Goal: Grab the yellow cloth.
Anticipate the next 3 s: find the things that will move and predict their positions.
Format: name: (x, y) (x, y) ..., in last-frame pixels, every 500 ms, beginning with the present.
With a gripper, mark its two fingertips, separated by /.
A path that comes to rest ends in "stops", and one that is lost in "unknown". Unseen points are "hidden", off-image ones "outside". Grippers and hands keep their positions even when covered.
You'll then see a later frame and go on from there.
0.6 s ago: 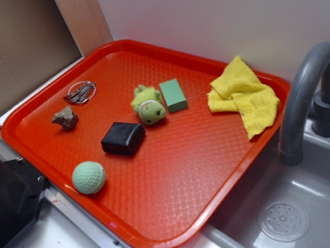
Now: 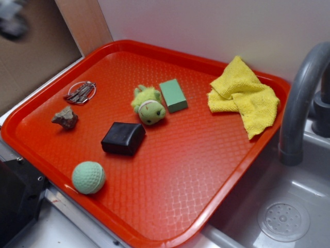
yellow cloth: (244, 97) (244, 97) (244, 97) (244, 97) (244, 97) (246, 100) (232, 104)
robot's right gripper: (2, 23)/(24, 34) (158, 39)/(178, 52) (190, 49)/(212, 58) (190, 49)/(213, 57) (245, 68)/(269, 86) (256, 78)/(270, 88) (227, 92)/(233, 97)

